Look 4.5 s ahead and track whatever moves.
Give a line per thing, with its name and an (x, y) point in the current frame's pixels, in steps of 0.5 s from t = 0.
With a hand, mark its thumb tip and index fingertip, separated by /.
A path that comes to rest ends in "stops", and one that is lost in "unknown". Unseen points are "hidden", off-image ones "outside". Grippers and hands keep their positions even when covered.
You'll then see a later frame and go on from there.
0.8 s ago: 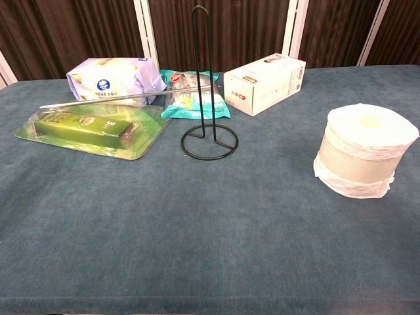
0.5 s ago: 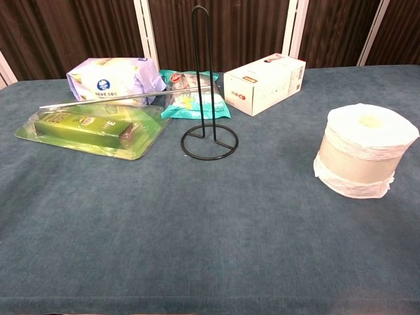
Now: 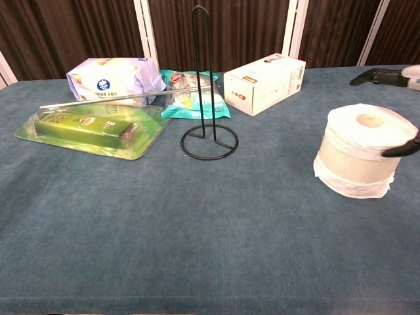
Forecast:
white toilet paper roll: (364, 150) (358, 150) (331, 66) (296, 0) (227, 0) (199, 8) (200, 47) (205, 94) (208, 119) (207, 120)
right robot hand: (382, 154)/(350, 83) (366, 161)/(333, 104) outside outside outside outside outside outside outside outside

